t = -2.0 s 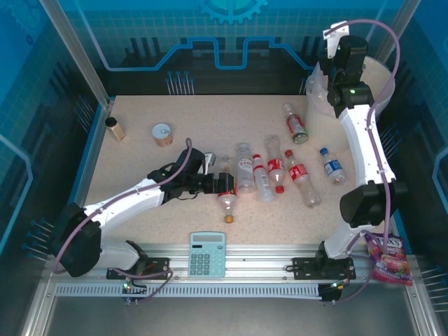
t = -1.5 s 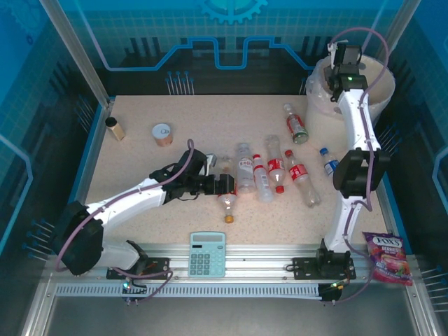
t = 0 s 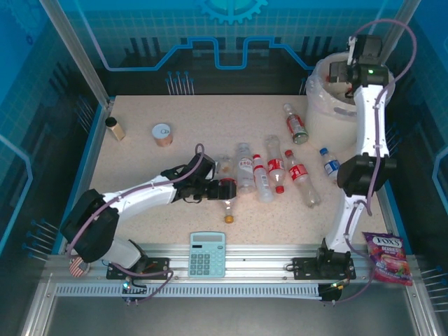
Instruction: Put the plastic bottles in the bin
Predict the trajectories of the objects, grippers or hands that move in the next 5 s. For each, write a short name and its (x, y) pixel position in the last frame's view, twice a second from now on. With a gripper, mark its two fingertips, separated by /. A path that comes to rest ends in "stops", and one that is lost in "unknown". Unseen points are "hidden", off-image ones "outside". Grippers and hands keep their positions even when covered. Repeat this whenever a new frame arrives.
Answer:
cola bottle with orange cap: (227, 188) (227, 188) (227, 188) (227, 186) (226, 173) (225, 160) (226, 152) (235, 153) (235, 152) (262, 127) (295, 97)
robot's left gripper: (212, 194)/(233, 193) (213, 204)/(236, 204) (214, 205)/(237, 206) (216, 201)/(233, 202) (216, 196)/(232, 198) (214, 169)/(228, 169) (227, 168)/(237, 168) (235, 169)/(243, 170) (235, 169)/(243, 170) (229, 170)/(242, 171) (226, 174)/(240, 175)
robot's right gripper: (337, 72)/(366, 71) (317, 74)/(347, 73) (309, 88)/(337, 90) (303, 100)/(328, 103) (296, 108)/(319, 111) (269, 124)/(285, 123) (237, 136)/(248, 136) (229, 134)/(240, 138) (231, 134)/(237, 137) (235, 118)/(242, 119) (284, 71)/(297, 69)

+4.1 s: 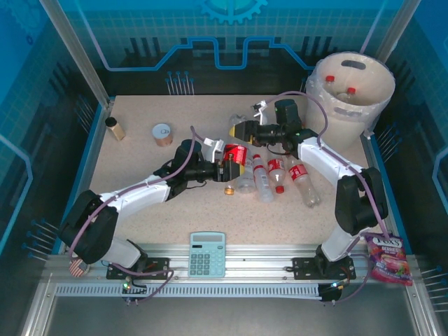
cola bottle with orange cap: (235, 152) (268, 121) (301, 91) (330, 63) (336, 55) (340, 60) (342, 74) (345, 83) (348, 90) hidden hidden
robot's left gripper: (235, 169)/(243, 170) (228, 170)/(242, 171) (226, 174)/(240, 175) (226, 175)/(240, 176) (226, 175)/(241, 175) (227, 176)/(241, 175) (227, 177)/(241, 176) (226, 178)/(241, 176) (225, 179)/(240, 177) (224, 181)/(240, 179) (223, 184)/(240, 181)
robot's right gripper: (231, 134)/(237, 137) (236, 116)/(243, 117) (287, 68)/(300, 66) (325, 47)/(342, 43) (337, 36)/(355, 32) (326, 48)/(341, 43) (333, 61)/(346, 57) (340, 82)/(352, 80) (340, 82)/(356, 81) (333, 80)/(359, 80) (338, 62)/(369, 62)

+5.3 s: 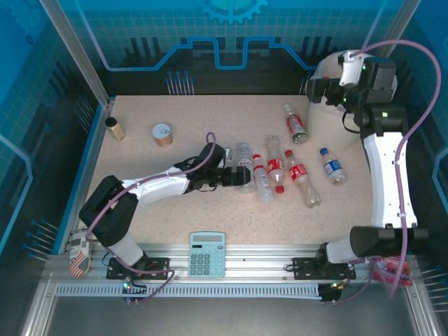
clear bottle with white cap and label: (245, 168) (245, 168) (246, 167) (244, 167) (241, 162) (241, 157) (242, 156) (254, 144) (283, 117) (311, 89) (332, 78)
robot's right gripper: (312, 84)/(342, 82) (299, 112)/(326, 112) (297, 123)/(323, 124) (297, 123)/(322, 124) (292, 124)/(315, 125) (256, 131)/(273, 134) (237, 144)/(250, 147) (238, 144)/(247, 147) (243, 136)/(253, 138) (300, 77)/(314, 77) (343, 57)/(362, 59)

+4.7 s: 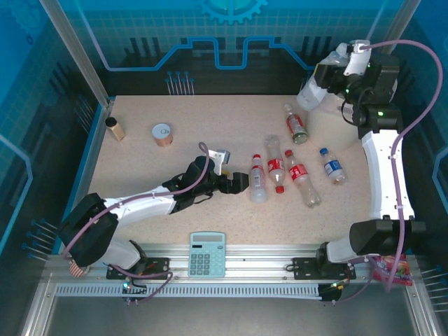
clear bottle with white cap and label: (323, 78) (338, 78) (354, 77) (359, 76) (360, 75) (353, 69) (345, 73) (341, 80) (340, 85) stops
robot's left gripper: (229, 174)/(248, 178) (229, 176)/(248, 179) (230, 176)/(249, 179) (230, 177)/(249, 179) (231, 177)/(250, 179) (231, 178)/(250, 181) (231, 178)/(250, 181) (230, 180)/(249, 182) (230, 181)/(249, 184) (231, 183)/(250, 185) (245, 180)/(266, 182)
robot's right gripper: (320, 67)/(337, 67) (357, 52)/(377, 54) (360, 62)/(380, 63) (362, 59)/(382, 58) (357, 60)/(377, 57) (352, 53)/(371, 52) (337, 66)/(353, 68) (338, 69)/(356, 72) (346, 64)/(374, 67) (341, 68)/(369, 68) (327, 85)/(358, 83)

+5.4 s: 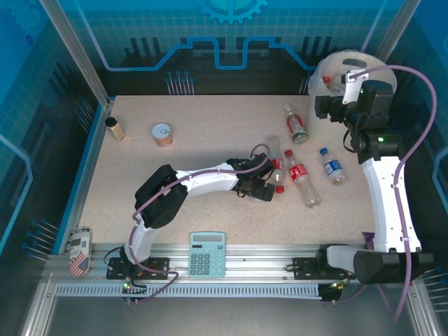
slim water bottle with red cap: (258, 179) (256, 179) (248, 170) (242, 157) (244, 153) (244, 152) (259, 117) (285, 87) hidden hidden hidden
robot's left gripper: (243, 187)/(266, 194) (239, 191)/(254, 195) (232, 185)/(244, 187) (234, 177)/(245, 179) (238, 172)/(249, 174) (236, 171)/(251, 175) (231, 169)/(251, 173) (229, 173)/(249, 178) (229, 176)/(249, 180) stops
robot's right gripper: (322, 98)/(354, 96) (317, 111)/(346, 110) (292, 123)/(315, 124) (253, 132)/(268, 135) (242, 140)/(253, 143) (240, 142)/(247, 144) (253, 106)/(260, 106) (302, 54)/(312, 50) (333, 48)/(342, 44) (346, 63)/(353, 59) (350, 69)/(358, 67)

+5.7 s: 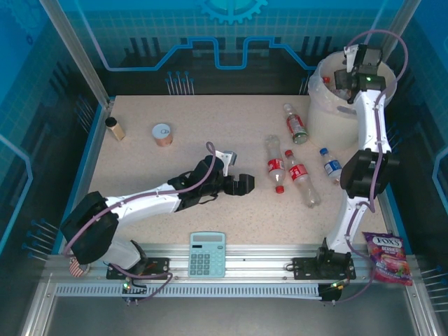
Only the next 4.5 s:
cola bottle with red cap: (276, 163) (276, 163) (276, 163) (275, 163) (275, 163) (277, 155) (289, 115) (306, 74) (339, 53) (346, 54)
robot's left gripper: (233, 177)/(253, 181) (233, 179)/(254, 182) (238, 177)/(259, 178) (218, 173)/(239, 171) (204, 176)/(225, 173) (203, 178)/(224, 175) stops
robot's right gripper: (342, 78)/(364, 73) (341, 74)/(371, 70) (333, 86)/(365, 86) (280, 134)/(305, 129) (269, 161)/(285, 157) (266, 165)/(280, 162) (265, 164)/(277, 161) (303, 78)/(318, 75) (334, 56)/(350, 53) (346, 67)/(361, 64)

